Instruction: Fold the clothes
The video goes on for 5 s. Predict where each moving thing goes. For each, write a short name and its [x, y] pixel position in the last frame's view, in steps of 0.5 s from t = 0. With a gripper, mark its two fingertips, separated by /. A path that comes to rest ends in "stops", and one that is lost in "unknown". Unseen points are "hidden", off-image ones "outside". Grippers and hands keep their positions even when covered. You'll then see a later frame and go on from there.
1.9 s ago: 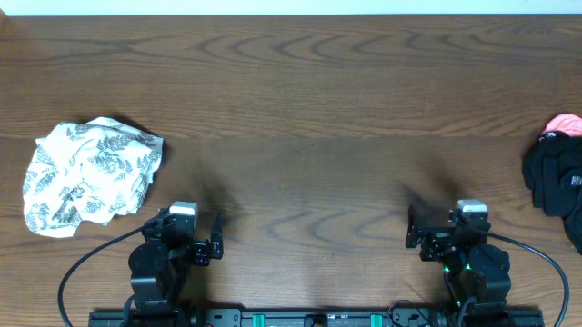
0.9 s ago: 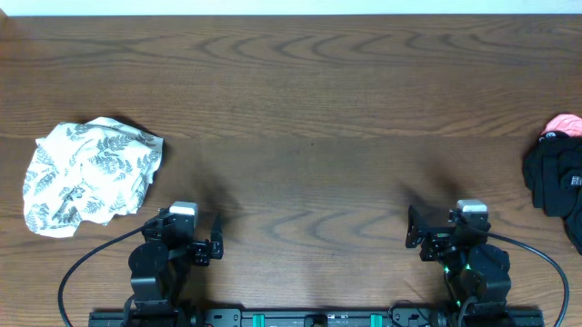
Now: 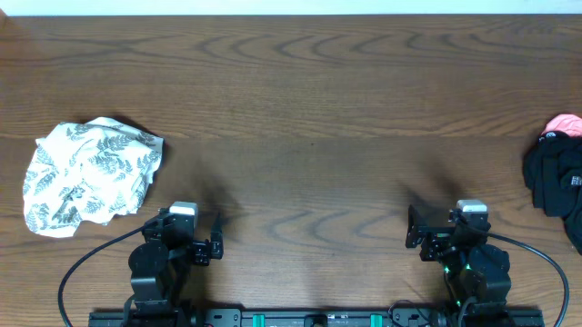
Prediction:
black garment: [573, 180] [573, 180] [573, 180] [573, 180] [573, 180] [573, 180] [573, 180] [573, 180] [573, 180] [574, 179] [555, 144]
robot's right gripper: [412, 207]/[457, 207] [412, 207]/[457, 207] [412, 207]/[457, 207] [410, 207]/[454, 207] [401, 194]/[433, 194] [397, 168]/[436, 176] [474, 125]/[518, 149] outside outside outside outside

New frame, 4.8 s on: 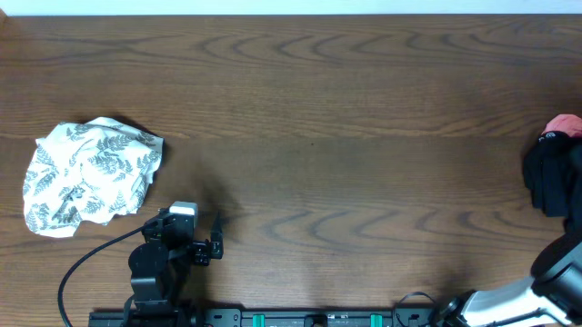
black garment: [575, 178] [526, 93] [467, 108] [408, 123] [404, 124] [404, 124] [404, 124] [404, 124] [398, 128] [372, 145] [345, 168]
robot's left gripper: [173, 208]/[218, 215] [173, 208]/[218, 215] [173, 208]/[218, 215] [173, 208]/[218, 215] [173, 208]/[218, 215] [180, 196]/[225, 204] [191, 176]/[232, 176] [209, 141]/[246, 142] [207, 160]/[247, 158] [200, 155]/[243, 153] [205, 156]/[248, 155]
robot's right gripper: outside [507, 28]/[507, 28] [379, 45]/[380, 45] [336, 71]/[347, 67] [348, 93]/[386, 85] [380, 86]/[423, 92] [373, 133]/[399, 140] [360, 144]/[378, 154] [362, 150]/[362, 150] [345, 118]/[345, 118] [325, 134]/[325, 134]

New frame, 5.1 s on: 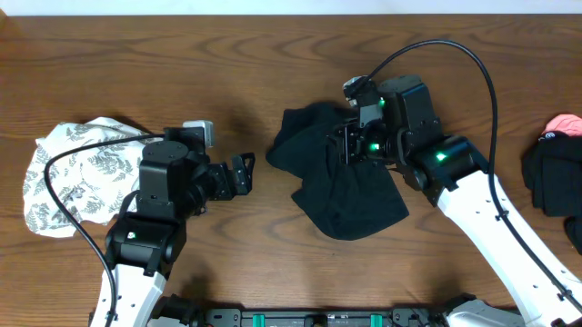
black garment: [340, 173] [340, 171] [341, 170] [341, 170] [340, 170] [339, 172] [328, 173] [304, 167] [276, 135] [267, 120] [261, 109]
robot's left gripper: [210, 156]/[252, 156] [253, 161]/[284, 166] [291, 161]/[322, 175] [288, 154]/[319, 169] [296, 154]/[298, 154] [288, 148]/[289, 148] [269, 116]/[270, 116] [245, 91]/[246, 92] [237, 55]/[238, 55] [236, 36]/[237, 36] [231, 20]/[232, 21]
robot's right gripper: [325, 134]/[325, 134] [322, 124]/[322, 124] [321, 121]/[321, 121] [315, 122]/[315, 122] [318, 124]/[320, 123] [330, 132]/[361, 128] [333, 153]/[372, 141] [326, 183]/[356, 159] [316, 190]/[344, 164] [297, 175]/[324, 148] [269, 159]/[280, 150]

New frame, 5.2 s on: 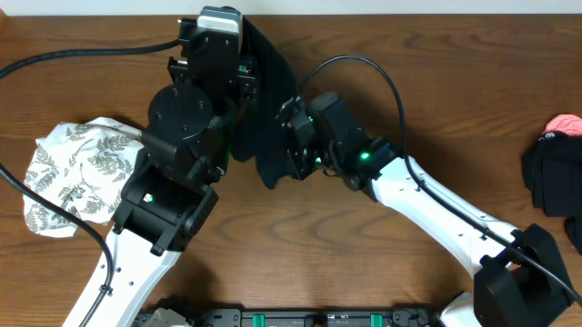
black garment: [259, 104] [258, 102] [242, 96] [249, 103] [255, 111] [286, 102] [323, 89] [266, 113] [256, 151] [273, 128] [270, 124]
robot's left gripper: [227, 18]/[228, 18] [219, 13]/[221, 13] outside [213, 4]/[215, 4] [205, 6]/[207, 6] [207, 22]/[208, 22] [226, 33]/[227, 34] [225, 47]/[226, 47] [227, 72]/[228, 72] [223, 42]/[225, 42] [225, 23]/[227, 23]
robot's right gripper: [281, 149]/[281, 149] [294, 136]/[304, 131] [255, 158]/[273, 139] [241, 150]/[257, 126] [261, 139]/[261, 139] [362, 98]/[362, 98] [392, 92]/[392, 92] [406, 113]/[411, 111] [383, 133]/[402, 125] [318, 166]/[337, 146] [295, 174]/[314, 149]

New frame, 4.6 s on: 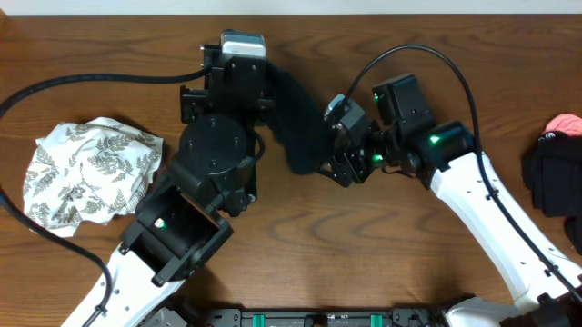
black garment: [277, 120] [268, 126] [255, 113] [215, 94] [221, 94] [208, 94] [192, 87] [190, 84] [178, 84] stops
robot's left gripper: [225, 39]/[226, 39] [222, 20]/[223, 20] [203, 15]/[204, 15] [189, 13]/[191, 13] [182, 8]/[183, 7] [174, 4]/[176, 4] [142, 2]/[143, 1] outside outside outside outside
robot's right gripper: [316, 167]/[335, 147] [293, 176]/[312, 151] [290, 177]/[309, 152] [283, 165]/[302, 138] [254, 176]/[271, 147] [253, 177]/[270, 149] [252, 181]/[269, 153] [237, 185]/[254, 156] [234, 169]/[254, 142] [220, 180]/[240, 152] [219, 169]/[242, 144]

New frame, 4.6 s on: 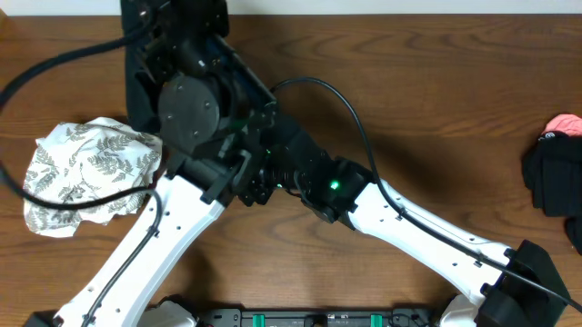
black garment: [186, 84] [180, 84] [173, 84] [174, 81] [206, 84] [246, 89] [285, 98] [327, 112] [375, 141] [357, 158] [343, 178]
robot's left gripper: outside outside outside outside outside outside [204, 23]/[206, 23] [307, 20]/[308, 20] [303, 72]/[304, 73] [242, 123]/[243, 124] [233, 158]/[234, 159]
robot's right gripper: [219, 179]/[239, 151] [220, 167]/[244, 143] [222, 152]/[248, 132] [235, 152]/[235, 152] [307, 127]/[307, 127] [388, 98]/[388, 98] [421, 96]/[421, 96] [423, 97]/[423, 97] [445, 103]/[445, 103] [446, 125]/[446, 125] [459, 150]/[459, 150]

